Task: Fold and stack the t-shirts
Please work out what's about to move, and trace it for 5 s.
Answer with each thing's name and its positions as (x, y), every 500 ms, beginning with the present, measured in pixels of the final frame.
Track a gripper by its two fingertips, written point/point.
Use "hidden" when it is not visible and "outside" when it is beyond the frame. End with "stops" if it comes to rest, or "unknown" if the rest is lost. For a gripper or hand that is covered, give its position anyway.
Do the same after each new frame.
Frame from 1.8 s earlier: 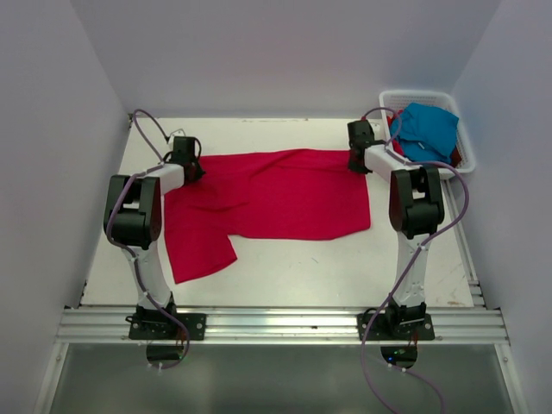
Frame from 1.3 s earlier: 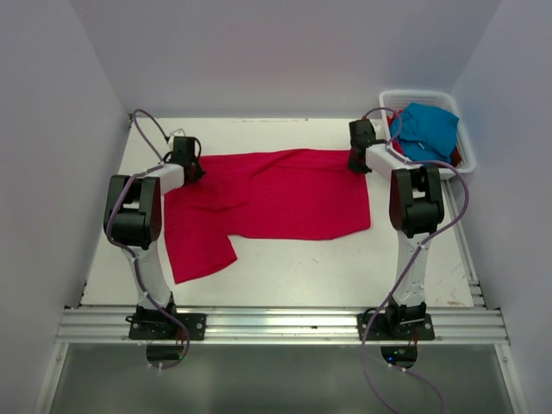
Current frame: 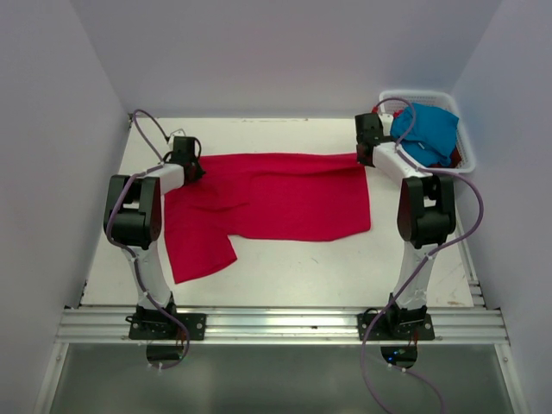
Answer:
robot's left gripper: (196, 176)/(196, 176) (197, 176)/(197, 176) (198, 181)/(198, 181) (196, 202)/(200, 200) (202, 207)/(202, 207) (196, 218)/(201, 216) (200, 215)/(204, 212) (201, 208)/(205, 206) (203, 214)/(207, 212) (206, 207)/(206, 207) (206, 196)/(206, 196)
robot's right gripper: (373, 162)/(373, 162) (367, 163)/(380, 165) (326, 161)/(335, 161) (312, 198)/(321, 197) (319, 202)/(319, 202) stops

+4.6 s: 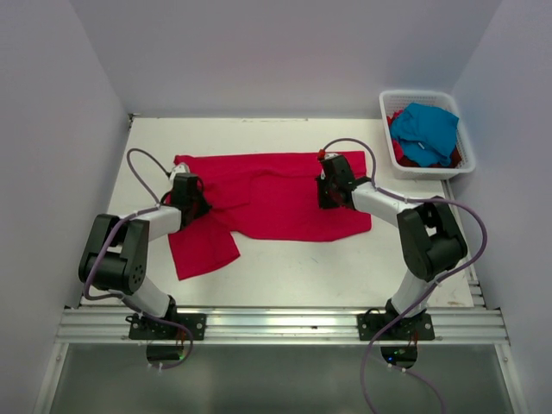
robot's left gripper: (206, 206)/(206, 206) (206, 190)/(206, 190) (210, 191)/(214, 189) (204, 184)/(214, 180) (196, 192)/(207, 187) (194, 206)/(204, 201) (193, 210)/(201, 205) (196, 206)/(204, 202) (196, 196)/(205, 191) stops

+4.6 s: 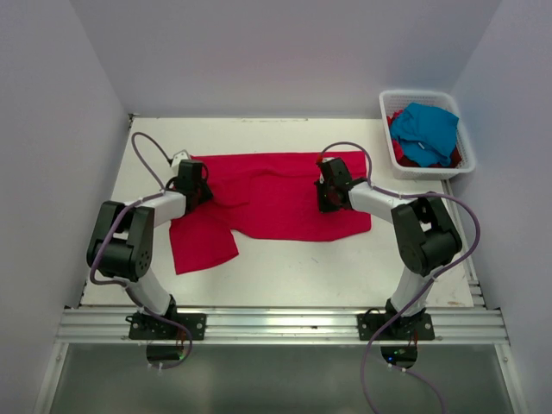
robot's left gripper: (198, 197)/(207, 193) (197, 197)/(207, 192) (198, 195)/(205, 191) (201, 192)/(203, 191) (199, 185)/(200, 184) (197, 197)/(197, 197) (192, 212)/(197, 209) (196, 209)/(203, 206) (201, 245)/(213, 241) (186, 260)/(199, 250) (181, 271)/(193, 258)
robot's right gripper: (321, 209)/(321, 209) (321, 209)/(321, 209) (321, 209)/(321, 209) (321, 209)/(321, 209) (321, 210)/(321, 210) (321, 210)/(321, 210) (321, 210)/(321, 210) (323, 207)/(323, 207) (338, 215)/(338, 215) (341, 227)/(342, 227) (339, 228)/(346, 228)

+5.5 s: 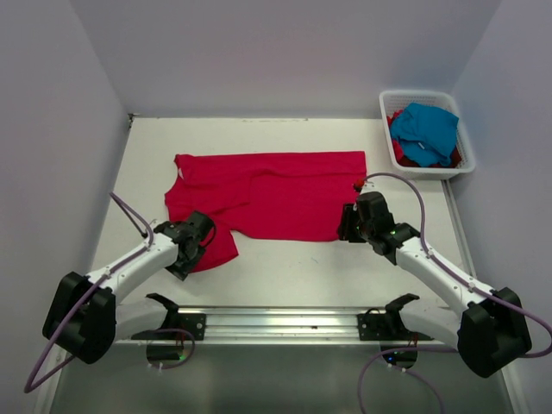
red t-shirt: (260, 203) (260, 203) (260, 203) (262, 202) (266, 199) (271, 196) (275, 193) (277, 189) stops
robot's left gripper: (182, 273)/(194, 258) (186, 277)/(197, 263) (192, 268)/(193, 265) (198, 260)/(198, 260) (204, 241)/(204, 241) (205, 205)/(205, 205) (215, 181)/(215, 181) (212, 164)/(212, 164) (213, 160)/(213, 160) (209, 160)/(209, 160) (211, 166)/(211, 166)
robot's right gripper: (338, 231)/(346, 231) (337, 230)/(346, 231) (338, 233)/(346, 233) (352, 232)/(367, 235) (352, 229)/(369, 233) (349, 221)/(366, 225) (352, 223)/(367, 226) (358, 233)/(358, 233) (356, 243)/(356, 243) (345, 225)/(345, 225) (349, 204)/(349, 204)

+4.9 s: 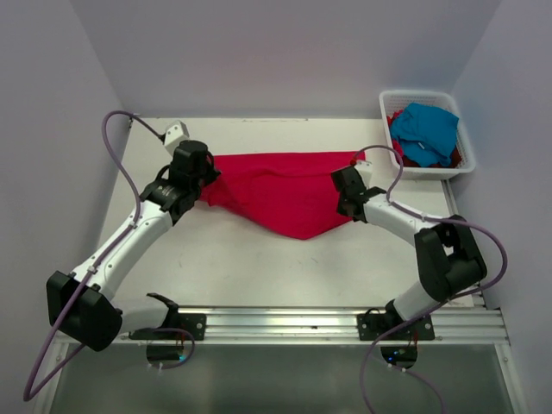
red t-shirt: (277, 188) (277, 188) (276, 189) (276, 189) (276, 189) (277, 189) (278, 193) (279, 204) (278, 210) (277, 209) (277, 205)
robot's left gripper: (211, 166)/(211, 166) (212, 169)/(212, 169) (213, 171)/(213, 171) (213, 171)/(213, 171) (213, 171)/(213, 171) (211, 175)/(211, 175) (191, 194)/(191, 194) (178, 217)/(178, 217) (186, 216)/(186, 216) (185, 200)/(185, 200) (187, 187)/(187, 187)
robot's right gripper: (349, 209)/(349, 209) (356, 205)/(356, 205) (356, 210)/(359, 210) (355, 211)/(361, 213) (355, 211)/(355, 211) (363, 211)/(363, 211) (378, 211)/(378, 211) (386, 221)/(386, 221) (377, 221)/(377, 221) (378, 206)/(378, 206) (375, 194)/(375, 194)

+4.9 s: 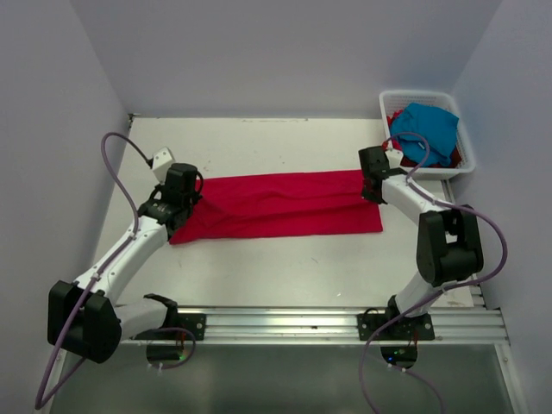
red t-shirt: (277, 206) (277, 202) (277, 202) (278, 202) (278, 202) (273, 204) (273, 215) (274, 222) stops
robot's left gripper: (187, 192)/(187, 192) (186, 183)/(186, 183) (171, 183)/(196, 166) (194, 185)/(194, 185) (206, 218)/(206, 218) (208, 214)/(208, 214) (202, 190)/(202, 190) (194, 196)/(194, 196) (202, 195)/(202, 195) (219, 182)/(219, 182) (239, 173)/(239, 173)
robot's right gripper: (376, 198)/(376, 198) (374, 185)/(374, 185) (365, 182)/(385, 188) (366, 178)/(366, 178) (353, 203)/(353, 203) (336, 210)/(336, 210) (331, 243)/(331, 243) (334, 253)/(334, 253) stops

